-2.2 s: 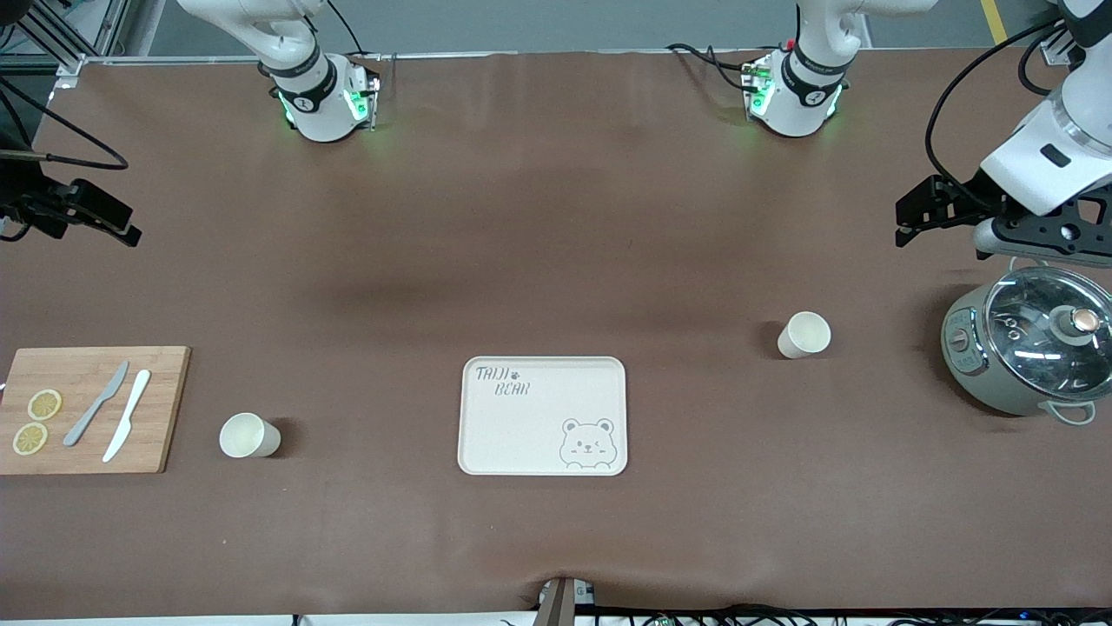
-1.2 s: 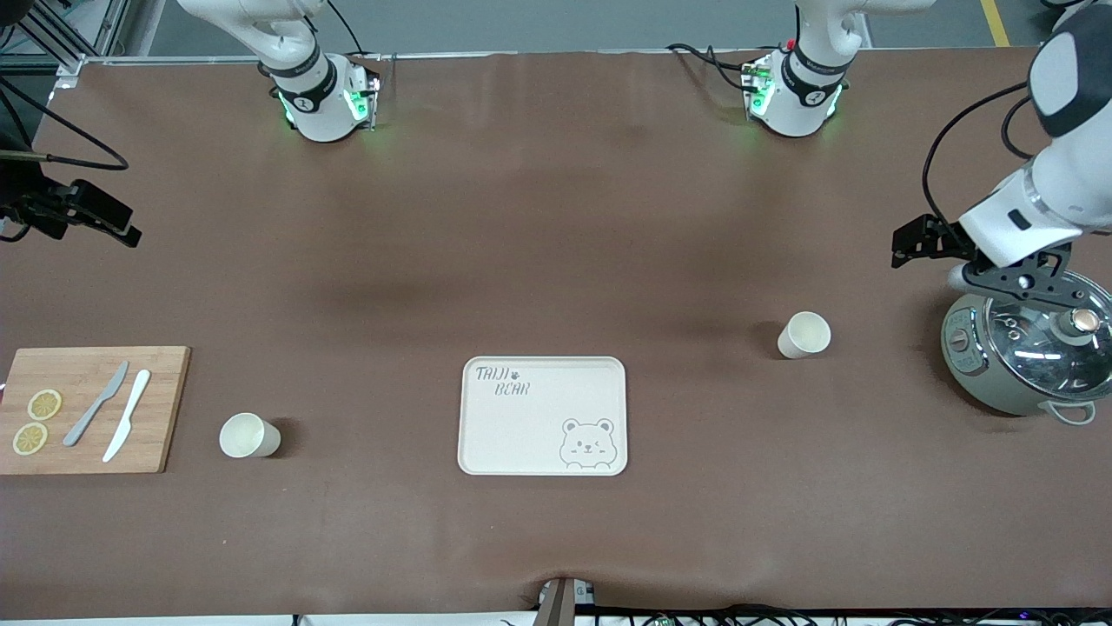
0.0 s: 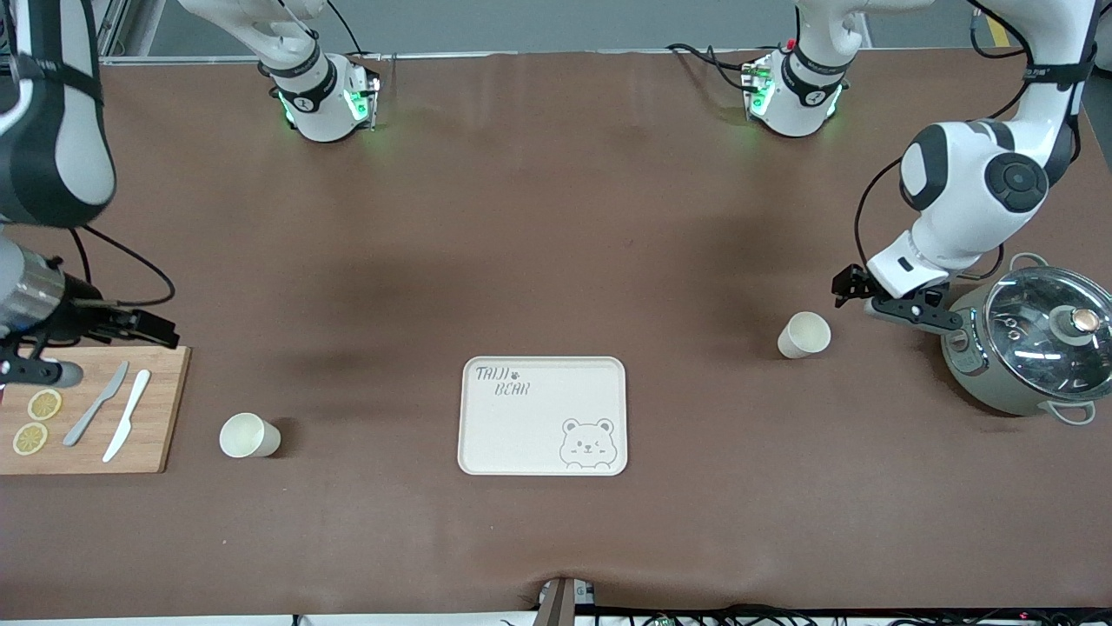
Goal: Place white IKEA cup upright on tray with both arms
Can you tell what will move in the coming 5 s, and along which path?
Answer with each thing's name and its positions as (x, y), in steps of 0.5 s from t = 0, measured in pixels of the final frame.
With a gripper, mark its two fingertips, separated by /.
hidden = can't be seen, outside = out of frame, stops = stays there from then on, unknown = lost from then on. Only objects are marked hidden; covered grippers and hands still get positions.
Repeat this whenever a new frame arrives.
white cup: (248, 436) (248, 436) (248, 436) (250, 436) (252, 439) (259, 443) (274, 449) (326, 443) (395, 429) (459, 418) (482, 413)
white cup: (804, 334) (804, 335) (803, 335) (799, 339) (779, 361) (705, 390) (614, 412) (579, 422) stops
robot's left gripper: (839, 304)/(890, 317) (822, 330)/(871, 343) (800, 340)/(847, 352) (804, 350)/(824, 353) (810, 371)/(812, 372) (709, 398)/(710, 398) (620, 414)/(622, 413) (585, 424)/(587, 424) (587, 433)/(589, 433) (587, 436)/(596, 436) (575, 444)/(621, 443)
robot's right gripper: (113, 336)/(174, 341) (173, 378)/(228, 380) (216, 410)/(269, 409) (235, 440)/(285, 439) (255, 441)/(287, 441) (268, 444)/(270, 444) (278, 449)/(279, 449) (333, 446)/(335, 446) (409, 428)/(410, 428) (483, 407)/(485, 407) (500, 411)/(501, 411)

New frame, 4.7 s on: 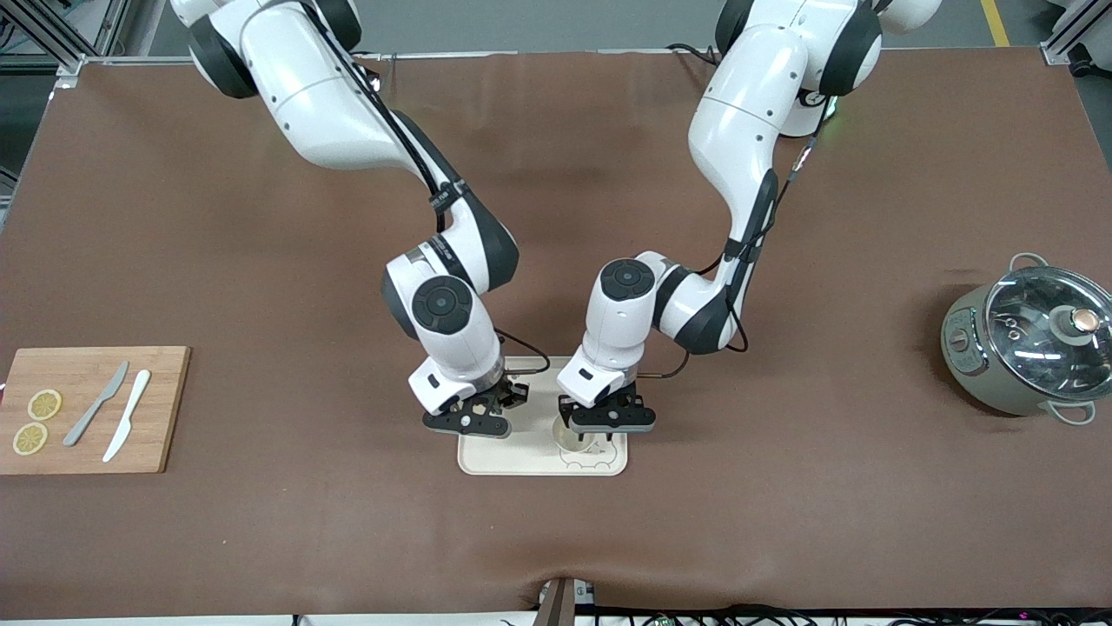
robot's left gripper: (579, 436)/(602, 436) (597, 452)/(649, 447) (685, 465)/(740, 464) (819, 454)/(874, 462) (828, 437)/(883, 444) (828, 351)/(887, 359) (883, 260)/(950, 267) (882, 245)/(951, 253) (872, 230)/(943, 244) stops
robot's right gripper: (496, 407)/(498, 407) (500, 411)/(503, 412) (482, 414)/(519, 417) (416, 429)/(468, 438) (304, 441)/(362, 451) (196, 438)/(256, 445) (106, 392)/(169, 398) (82, 302)/(148, 306) (81, 263)/(147, 267) stops

